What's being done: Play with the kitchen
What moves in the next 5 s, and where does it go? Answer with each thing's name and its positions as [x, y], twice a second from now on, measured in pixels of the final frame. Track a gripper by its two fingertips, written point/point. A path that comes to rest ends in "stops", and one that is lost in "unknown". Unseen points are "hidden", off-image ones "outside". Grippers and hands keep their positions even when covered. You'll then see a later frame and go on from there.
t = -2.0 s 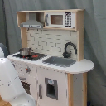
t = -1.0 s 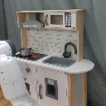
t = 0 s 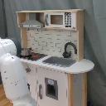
robot gripper: [4, 44]/[0, 47] [11, 41]/[6, 44] [16, 39]/[11, 43] [19, 37]/[15, 42] [22, 36]/[18, 42] [23, 36]/[19, 42] [23, 37]/[20, 42] [23, 37]/[19, 43] [23, 37]/[18, 43] [22, 37]/[18, 43] [22, 37]/[17, 43]

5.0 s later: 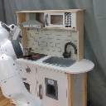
small steel pot: [26, 52] [26, 52] [26, 52] [26, 52] [26, 52] [26, 52] [26, 52] [26, 52] [26, 52] [27, 51] [30, 50]
robot gripper: [22, 37]/[17, 43] [22, 38]/[17, 43] [23, 39]/[18, 44] [24, 42]/[18, 47] [25, 45]/[19, 49] [26, 48]/[19, 51] [25, 49]/[18, 52] [24, 49]/[19, 52] [23, 50]/[20, 51] [24, 50]/[22, 50] [27, 49]/[26, 49]

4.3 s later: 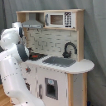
small steel pot: [26, 52] [29, 50] [32, 48] [36, 47] [42, 48] [43, 51] [45, 53] [46, 55] [48, 56] [51, 56] [53, 56]
robot gripper: [23, 51]/[21, 51] [26, 49]/[24, 49] [29, 48]/[28, 48] [33, 46]/[32, 47] [38, 47]/[36, 47] [40, 50]/[38, 50] [41, 52]/[39, 52] [42, 54]/[40, 54] [43, 55]/[41, 55] [46, 55]/[44, 55] [48, 55]/[47, 56]

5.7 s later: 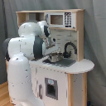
small steel pot: [56, 57] [57, 59] [58, 61] [58, 62] [57, 62] stops
robot gripper: [51, 57]/[50, 58] [54, 58]/[50, 60] [56, 59]/[50, 63] [53, 54]/[46, 58] [49, 50]/[43, 54] [46, 46]/[39, 50] [42, 43]/[35, 48] [38, 41]/[32, 46] [33, 39]/[28, 44] [31, 37]/[26, 43] [29, 35]/[25, 41]

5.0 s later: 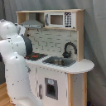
robot gripper: [29, 35]/[25, 41] [29, 32]/[27, 39] [29, 29]/[30, 35] [28, 29]/[30, 34] [27, 29]/[30, 34] [25, 30]/[30, 34] [24, 31]/[30, 32] [26, 27]/[33, 28] [28, 25]/[36, 25] [32, 22]/[39, 22] [35, 22]/[42, 22]

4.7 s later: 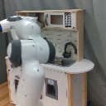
robot gripper: [33, 22]/[40, 22] [36, 22]/[43, 23] [41, 24]/[48, 24] [45, 25]/[52, 26] [46, 26]/[53, 27] [45, 25]/[53, 25] [45, 25]/[53, 26] [45, 24]/[53, 26] [45, 24]/[52, 25] [45, 24]/[52, 25] [45, 24]/[52, 24]

